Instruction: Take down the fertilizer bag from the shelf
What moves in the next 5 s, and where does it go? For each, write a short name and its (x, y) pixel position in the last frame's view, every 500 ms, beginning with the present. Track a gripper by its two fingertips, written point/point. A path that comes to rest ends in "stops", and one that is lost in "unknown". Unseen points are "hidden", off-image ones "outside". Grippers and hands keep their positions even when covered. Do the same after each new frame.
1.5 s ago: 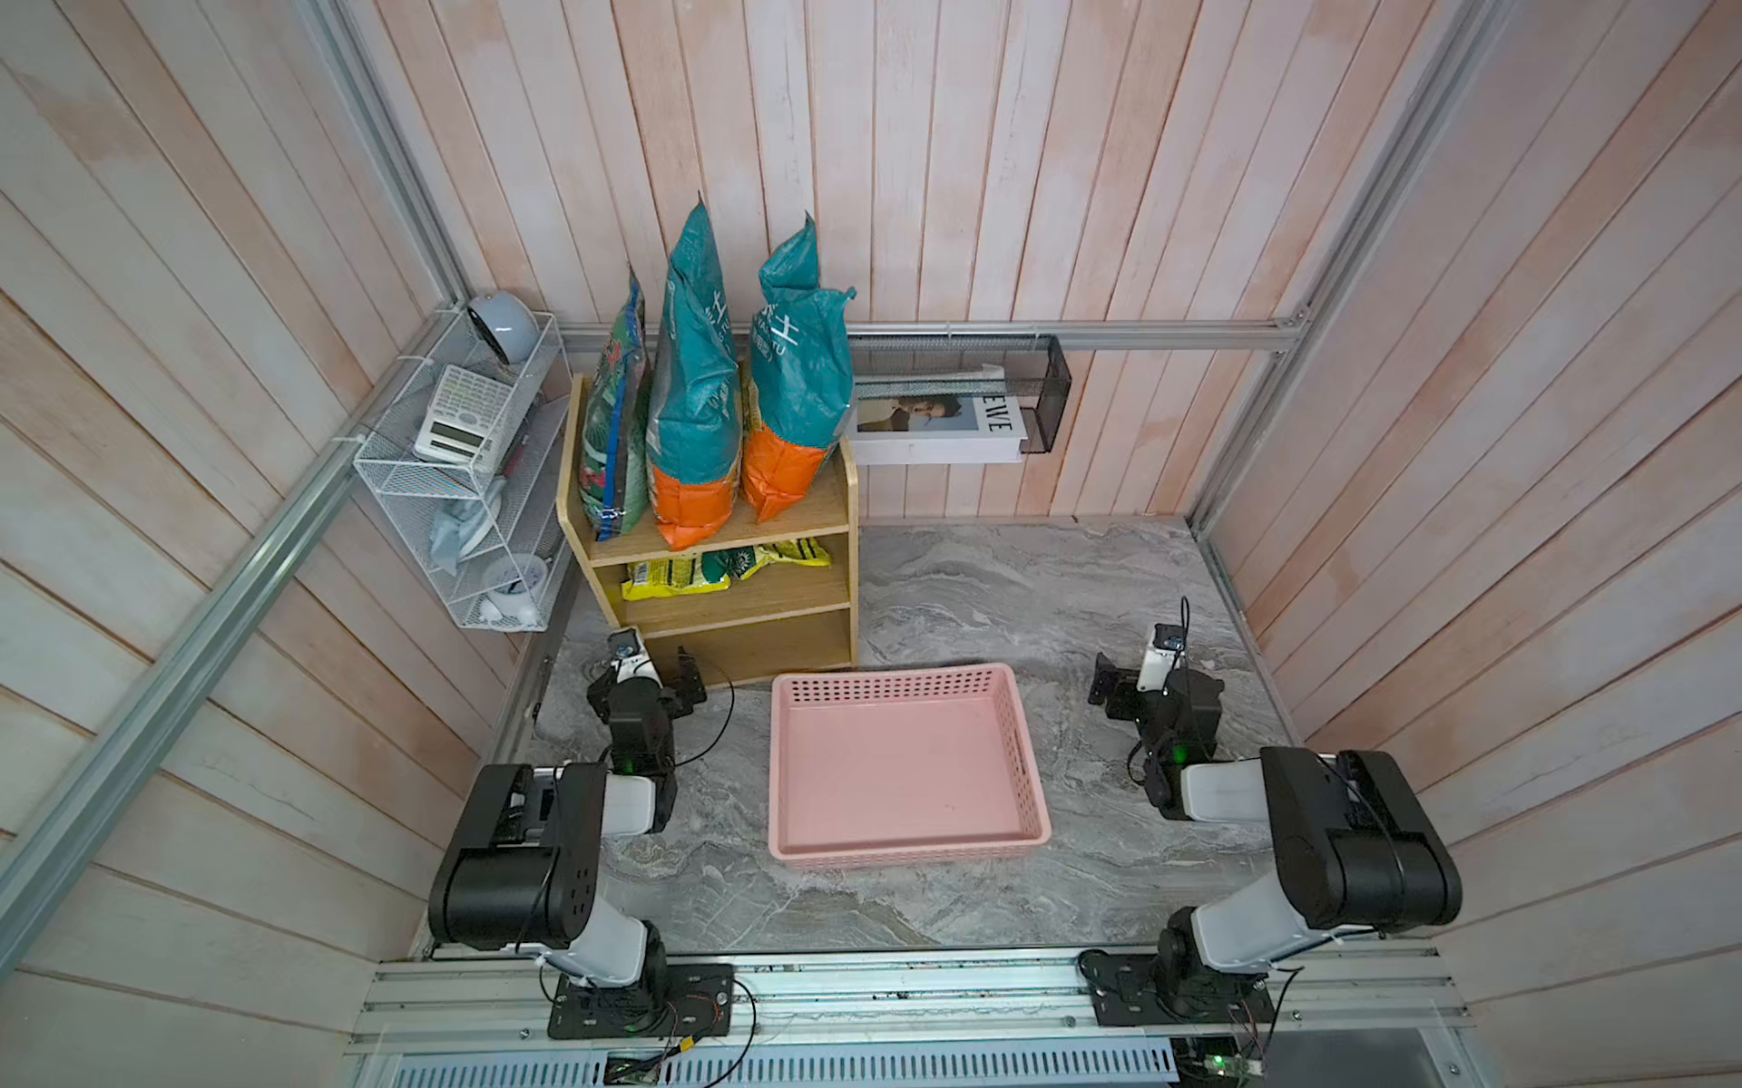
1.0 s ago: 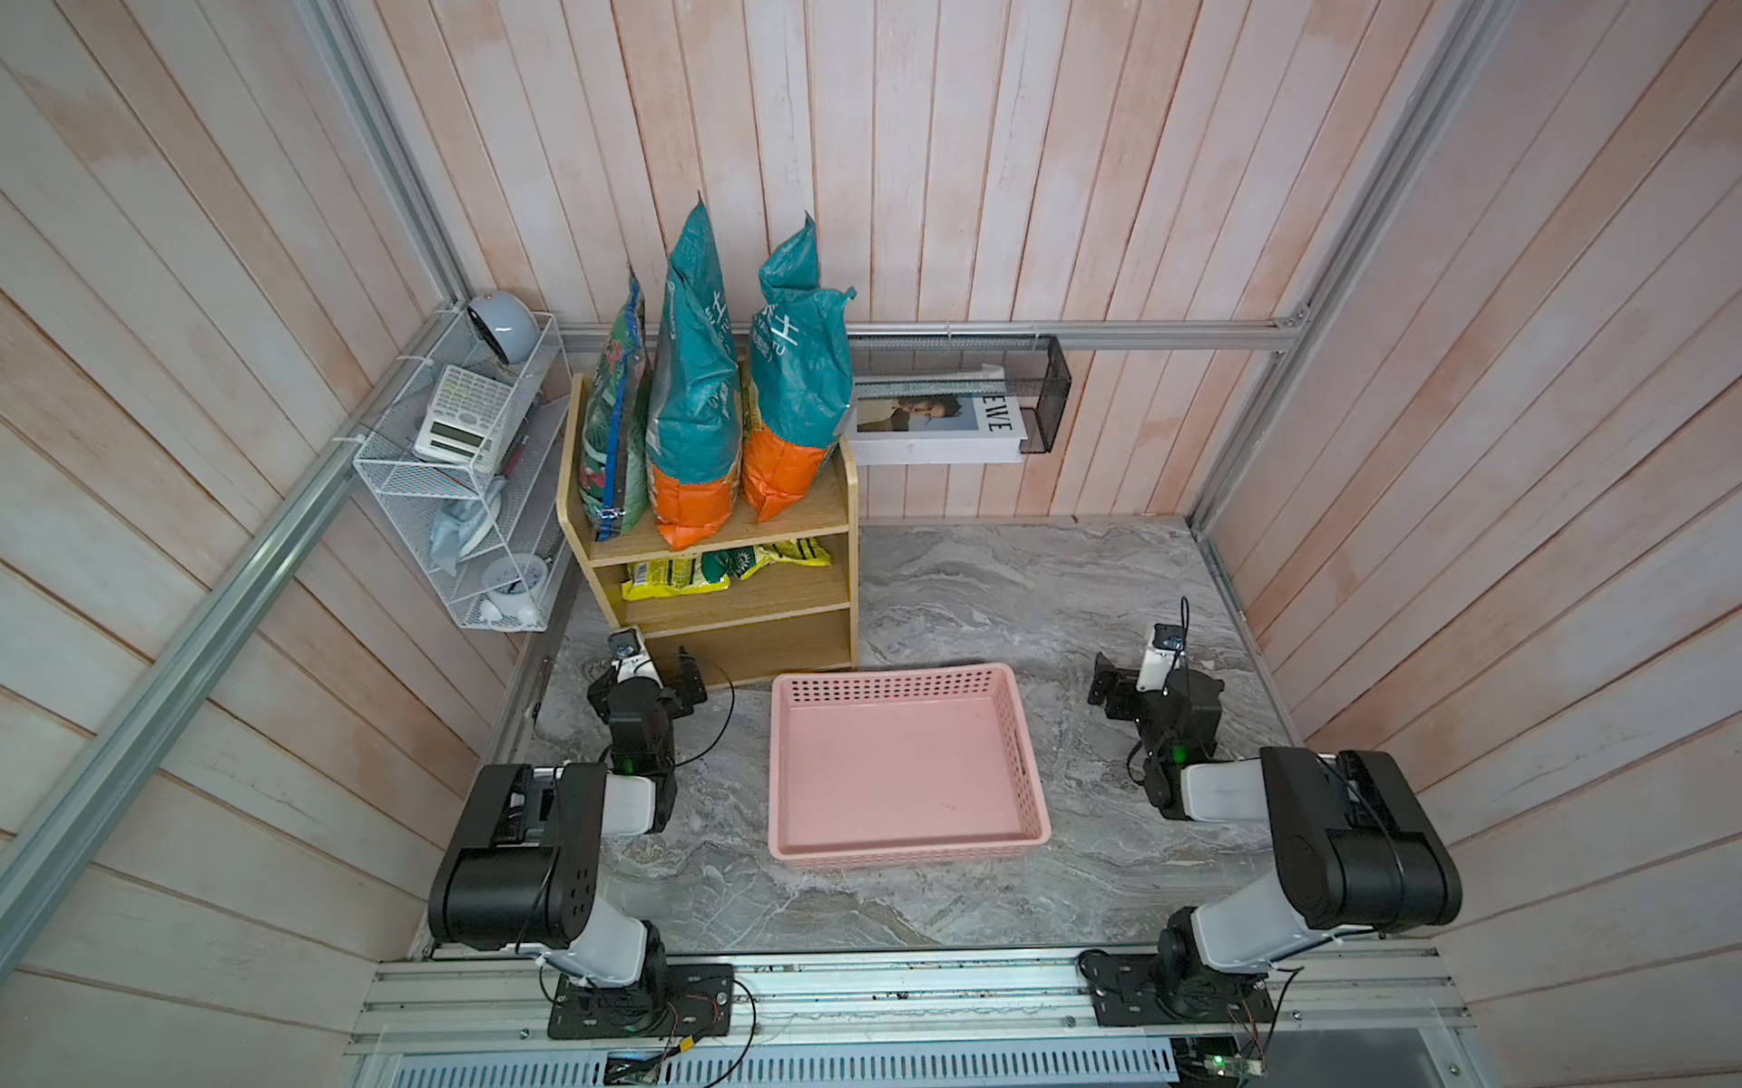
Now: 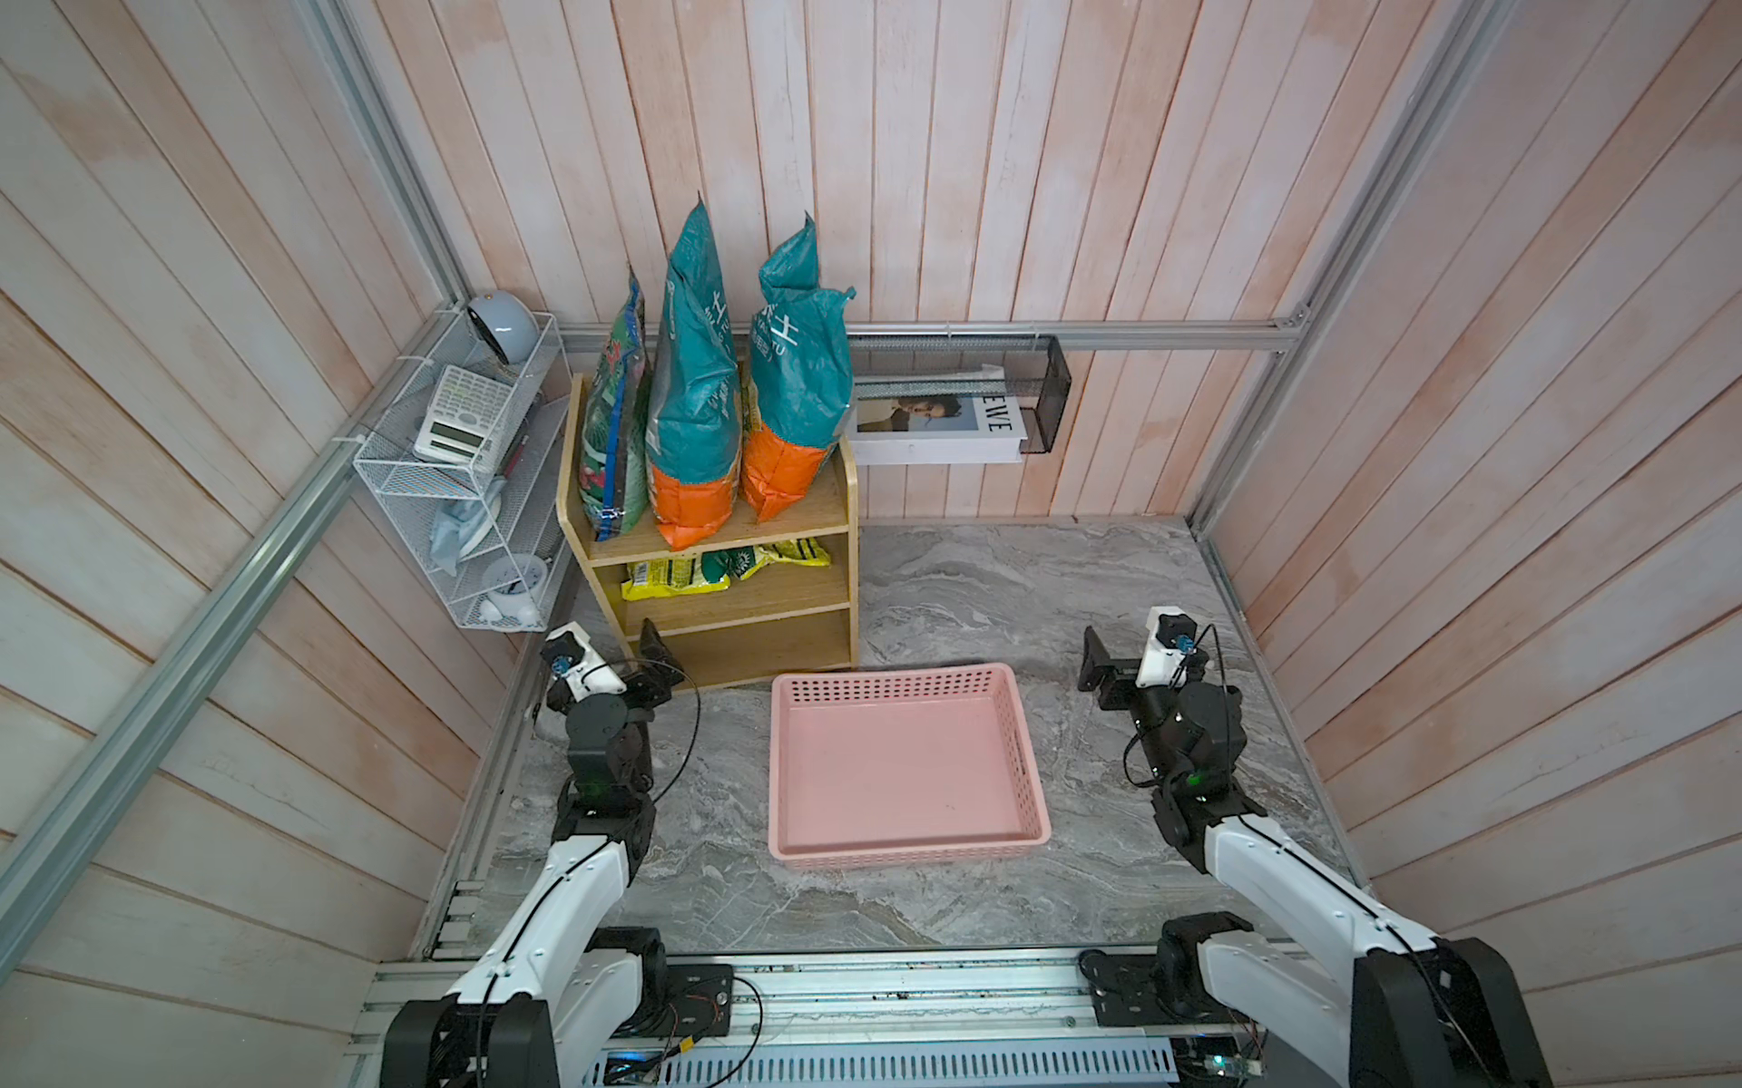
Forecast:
green and blue printed fertilizer bag: (615, 422) (615, 422) (615, 422) (615, 422) (615, 422) (615, 422) (615, 422) (615, 422) (615, 422) (607, 432) (593, 450)
robot's left gripper: (583, 653)/(651, 623) (595, 636)/(668, 614) (591, 638)/(664, 617) (592, 640)/(668, 620) (608, 617)/(684, 599) (578, 558)/(656, 532) (517, 486)/(608, 455) (495, 400)/(605, 386) (556, 374)/(657, 378) (581, 360)/(623, 362) (578, 366)/(580, 366)
robot's right gripper: (1087, 630)/(1159, 629) (1088, 623)/(1159, 620) (1092, 623)/(1163, 620) (1090, 625)/(1161, 619) (1091, 624)/(1162, 619) (1112, 574)/(1178, 577) (1120, 629)/(1191, 625) stops

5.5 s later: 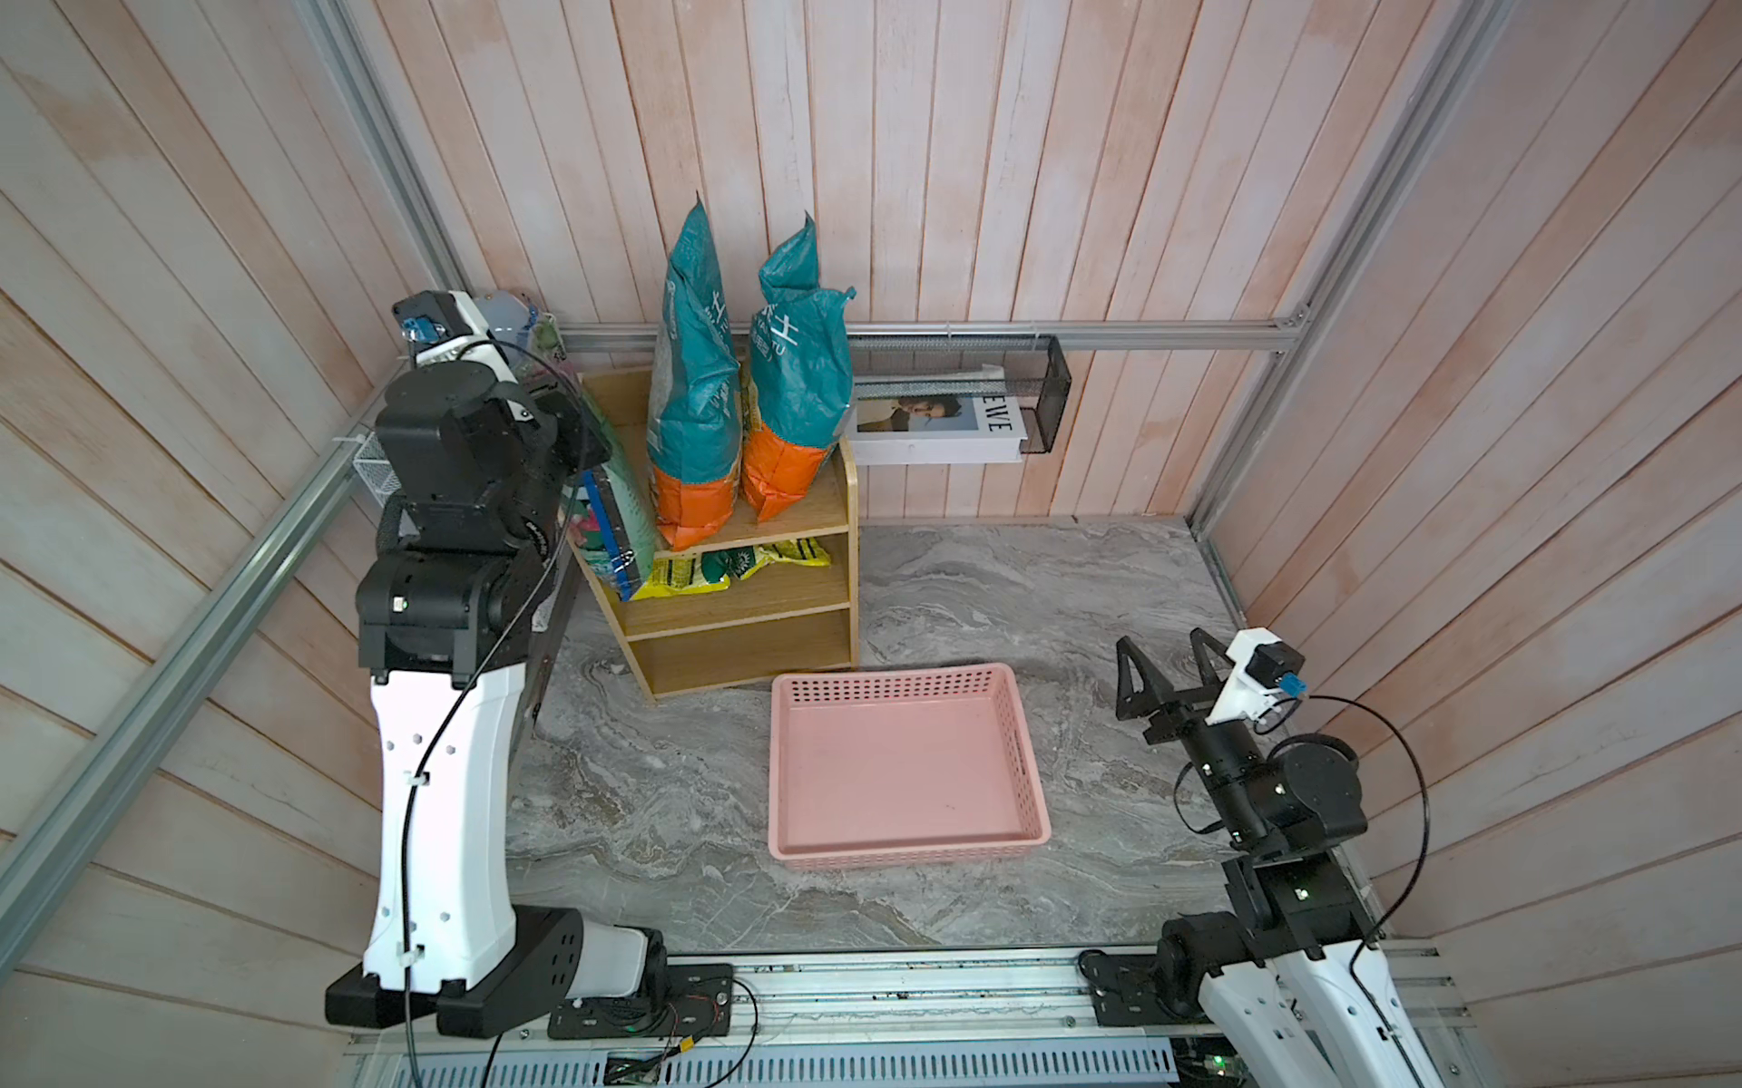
green and blue printed fertilizer bag: (580, 468) (648, 590) (840, 651) (971, 709) (995, 721) (1024, 737) (1037, 756) stops
robot's left gripper: (551, 382)/(553, 381) (614, 479)/(615, 479) (899, 611)/(901, 612) (976, 647)/(978, 647) (1006, 677)/(1007, 677) (1060, 718)/(1061, 719) (1059, 745)/(1108, 757) (953, 614)/(1050, 625) (734, 525)/(840, 510) (598, 438)/(712, 415) (613, 377)/(720, 368)

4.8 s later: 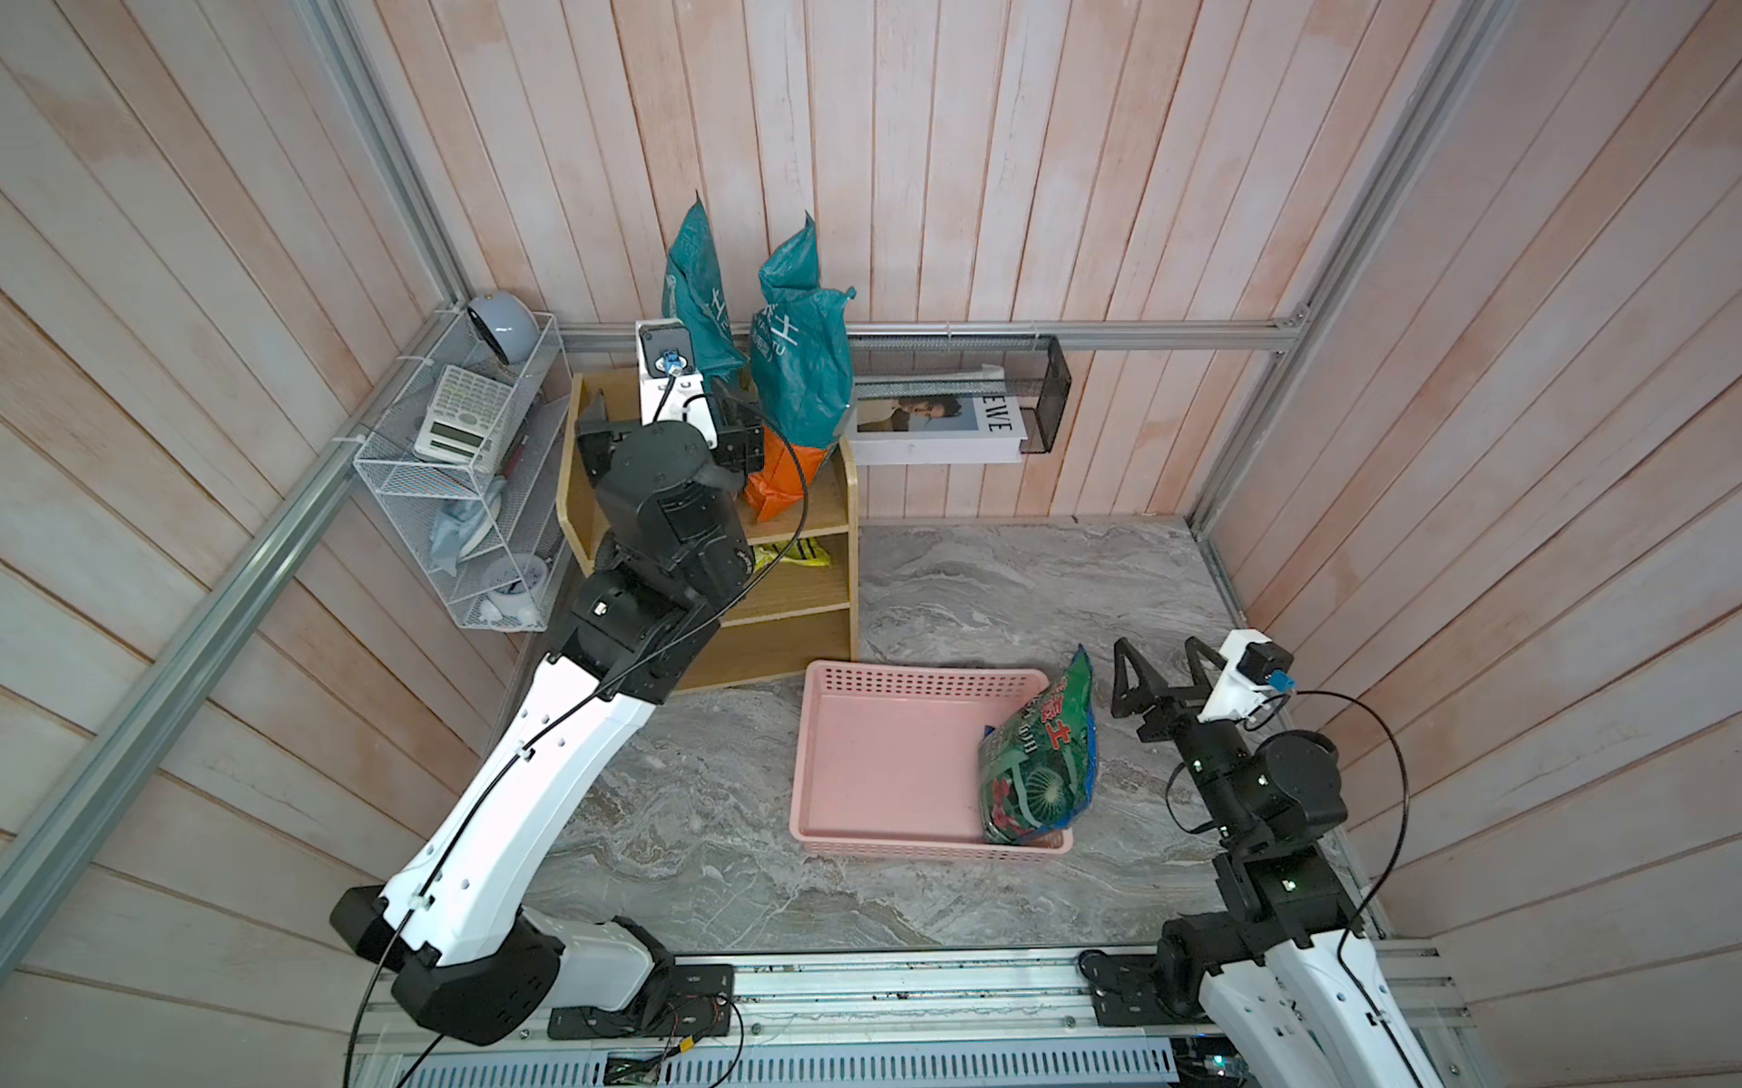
teal and orange fertilizer bag: (694, 389) (696, 381) (697, 378) (697, 378) (695, 380) (736, 425) (867, 556) (918, 615) (943, 666) (955, 689) (961, 702)
robot's left gripper: (608, 394)/(718, 384) (626, 386)/(728, 374) (645, 414)/(750, 404) (649, 367)/(752, 363) (683, 343)/(683, 343) (750, 357)/(753, 357) (815, 441)/(818, 441) (921, 563)/(923, 563) (949, 618)/(951, 619) (961, 644)/(962, 645) (988, 659)/(990, 660)

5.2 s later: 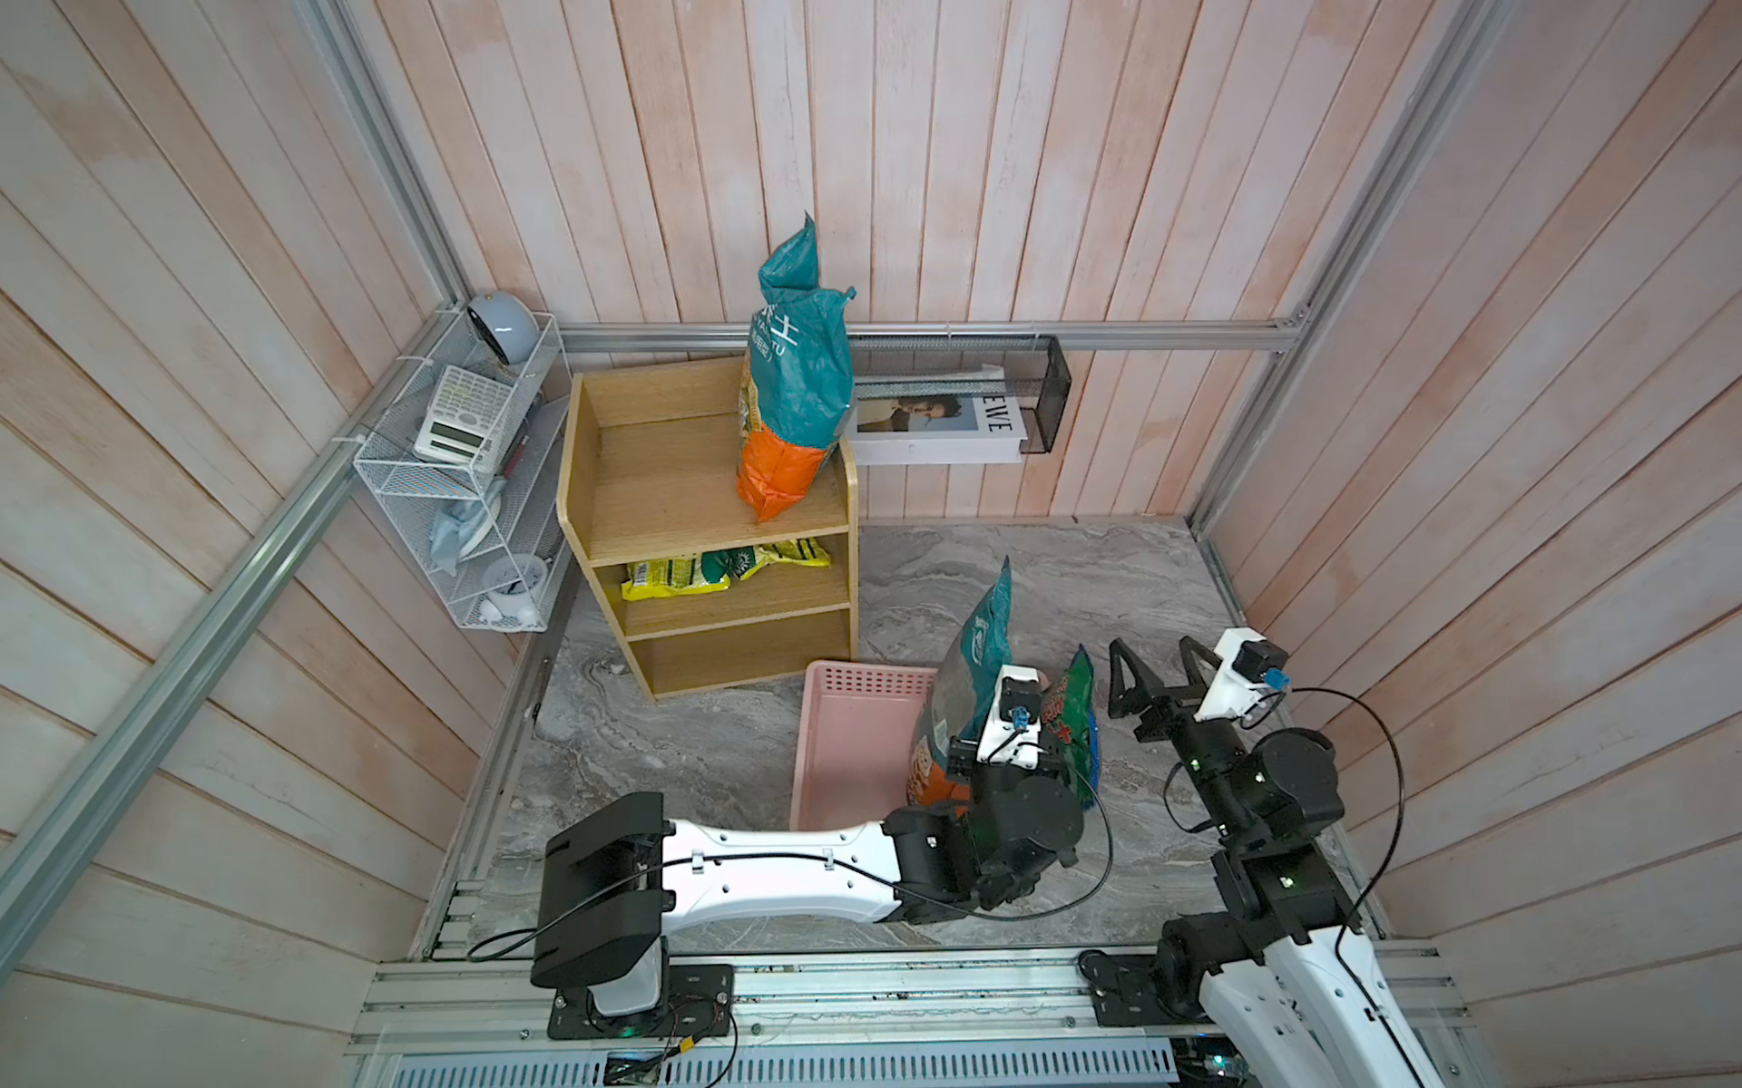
teal and orange fertilizer bag: (795, 375) (795, 375) (795, 375) (795, 375) (795, 375) (795, 375) (793, 375) (790, 383) (794, 422) (797, 510) (814, 560)
robot's left gripper: (1004, 686)/(1006, 686) (1021, 726)/(1023, 726) (988, 737)/(1074, 750) (944, 646)/(1052, 658) (712, 471)/(824, 458) (752, 378)/(861, 388) (758, 333)/(857, 349) (821, 342)/(822, 343) (847, 409)/(849, 409) (825, 502)/(826, 503) (868, 568)/(870, 569)

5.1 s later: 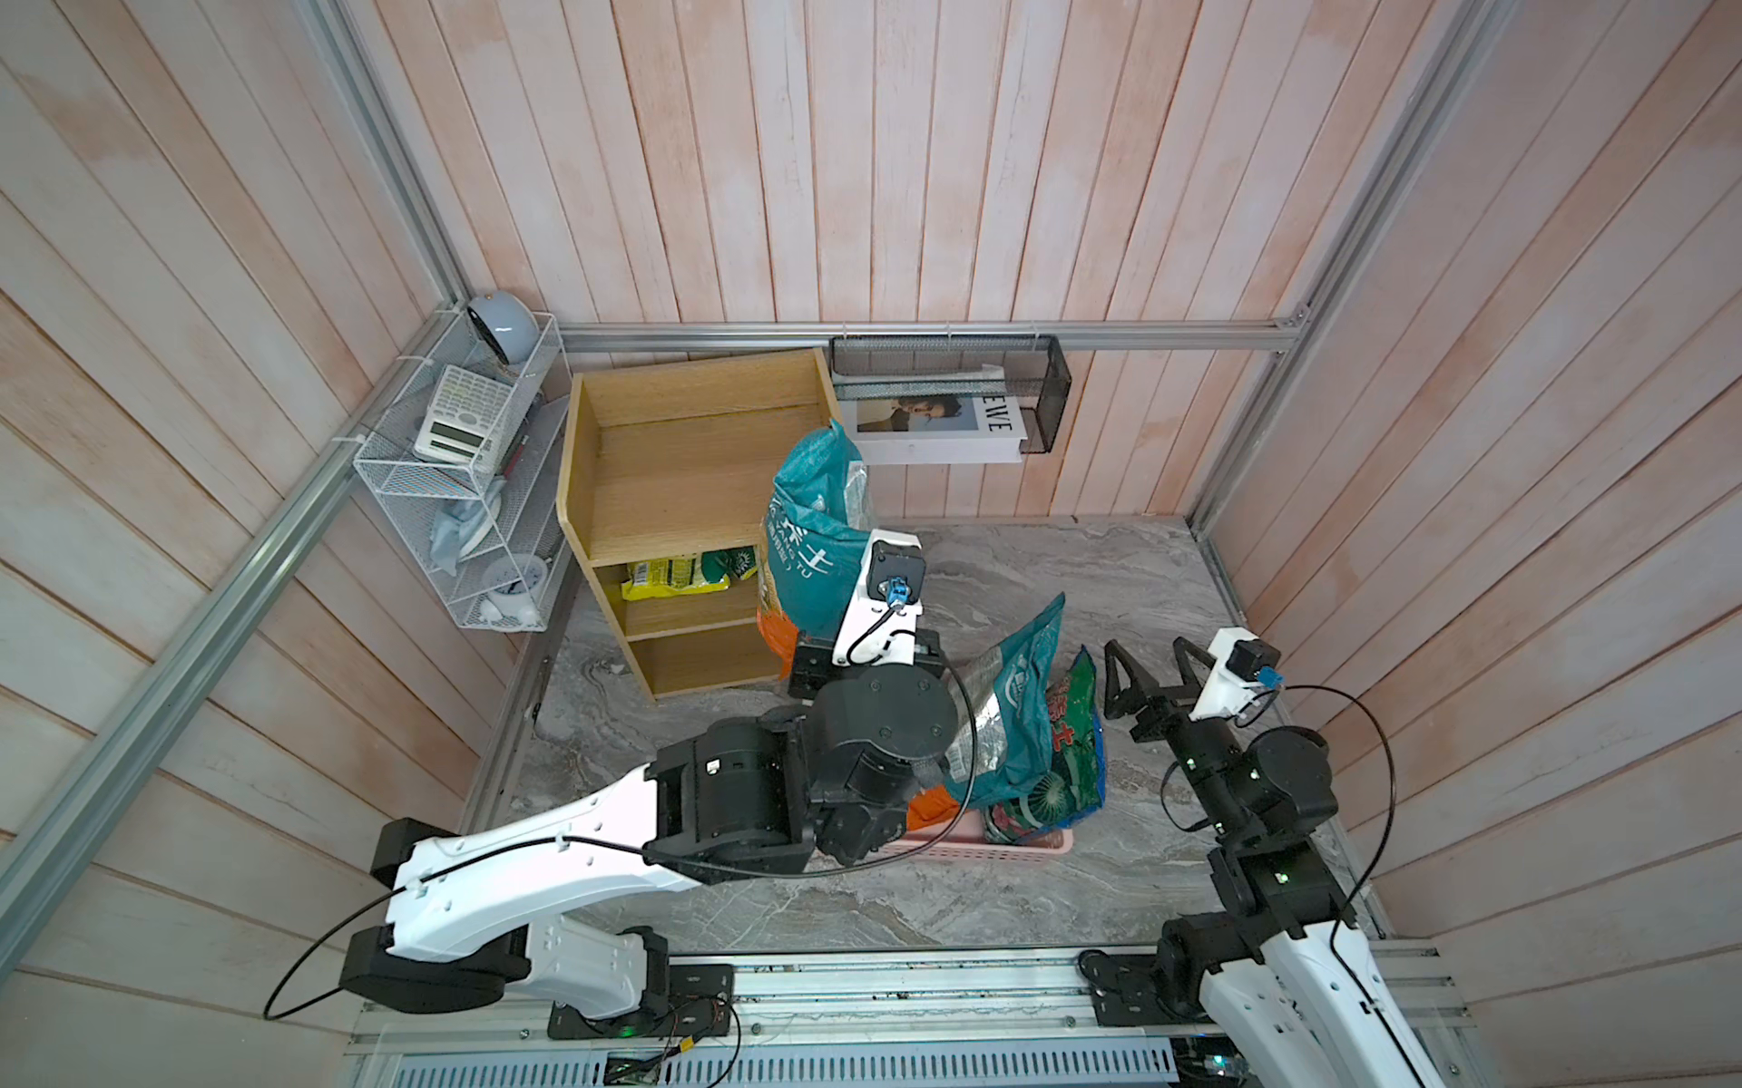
teal and orange fertilizer bag: (817, 566) (885, 729) (868, 673) (871, 701) (874, 699) (874, 676) (874, 696) (874, 718) stops
robot's left gripper: (872, 580)/(873, 580) (892, 629)/(893, 629) (898, 663)/(900, 663) (908, 688)/(909, 688) (925, 665)/(926, 665) (912, 620)/(913, 620) (896, 656)/(897, 656) (936, 714)/(938, 714) (860, 688)/(942, 690) (757, 689)/(806, 670) (758, 635)/(778, 615)

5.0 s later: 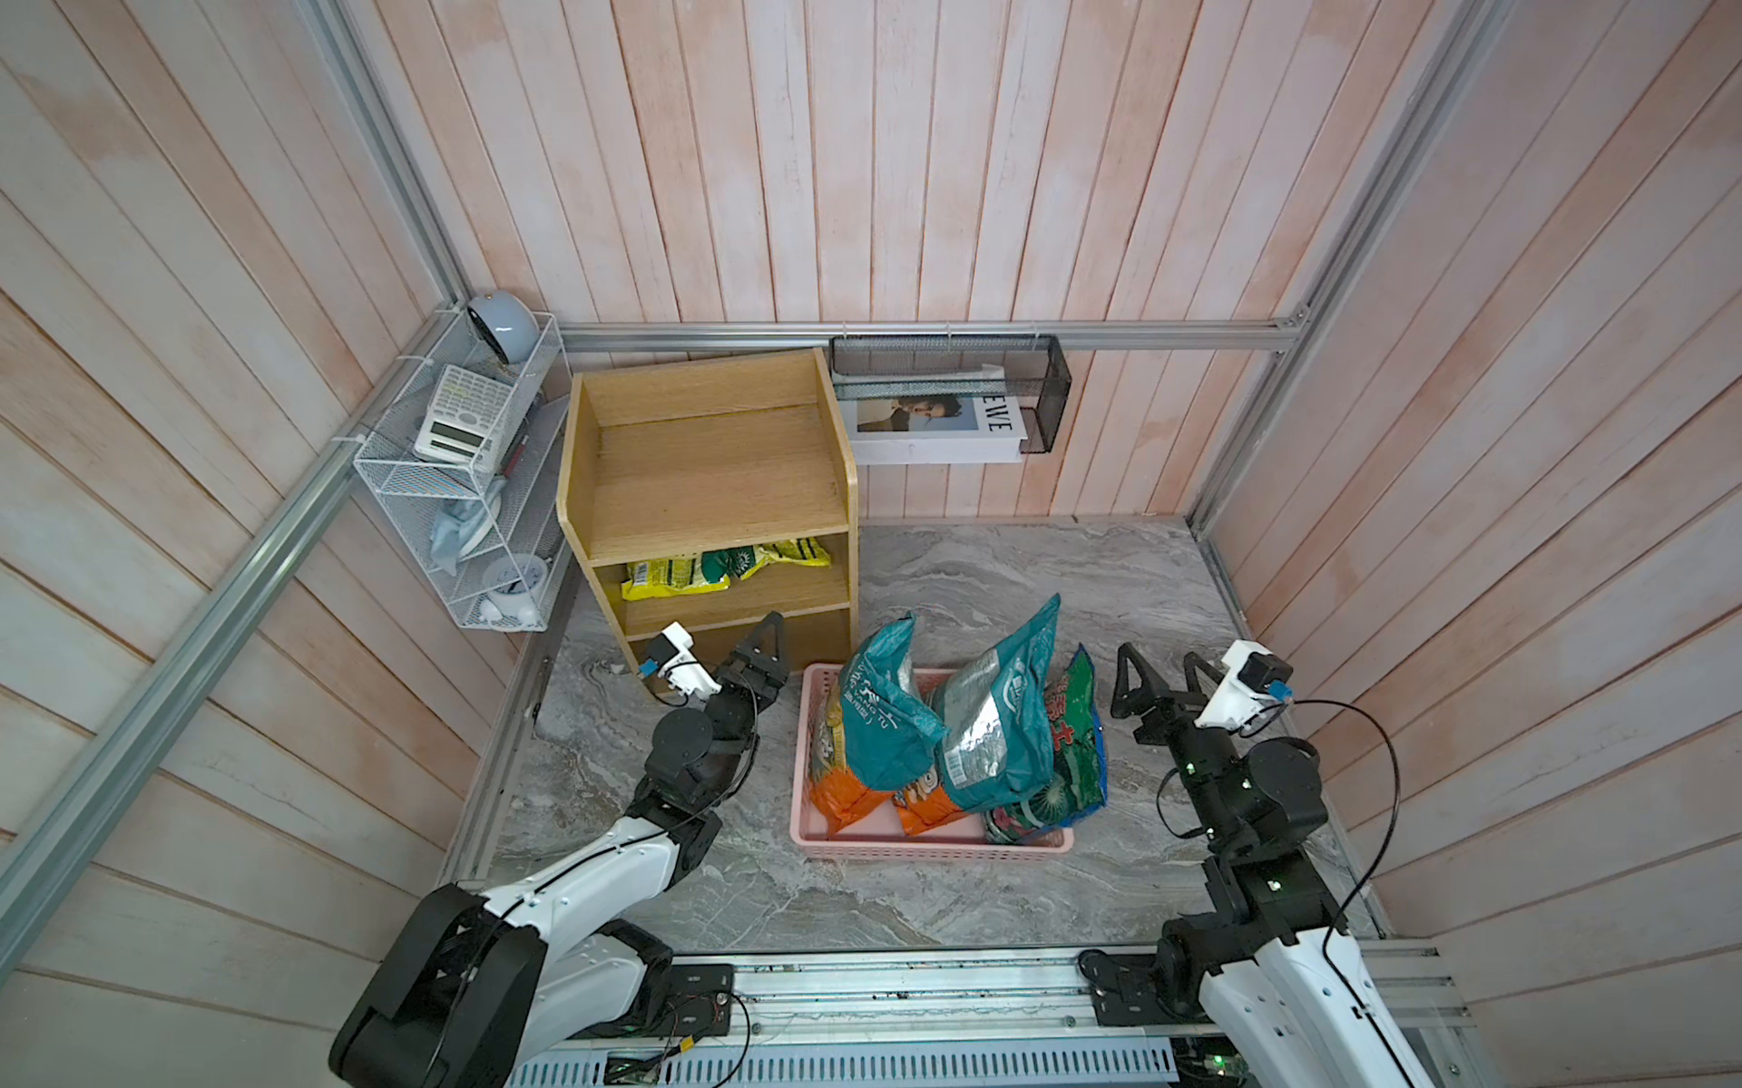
small yellow and green fertilizer packet: (678, 574) (678, 574) (678, 574) (678, 574) (678, 572) (678, 570) (676, 582) (681, 624) (750, 687) (817, 729) (850, 746)
robot's left gripper: (758, 635)/(778, 615) (748, 614)/(763, 591) (724, 606)/(735, 582) (728, 598)/(735, 569) (722, 594)/(728, 562) (721, 568)/(722, 562) (702, 571)/(702, 571) (682, 617)/(683, 616) (757, 675)/(757, 674) (828, 704)/(828, 704) (880, 748)/(880, 748)

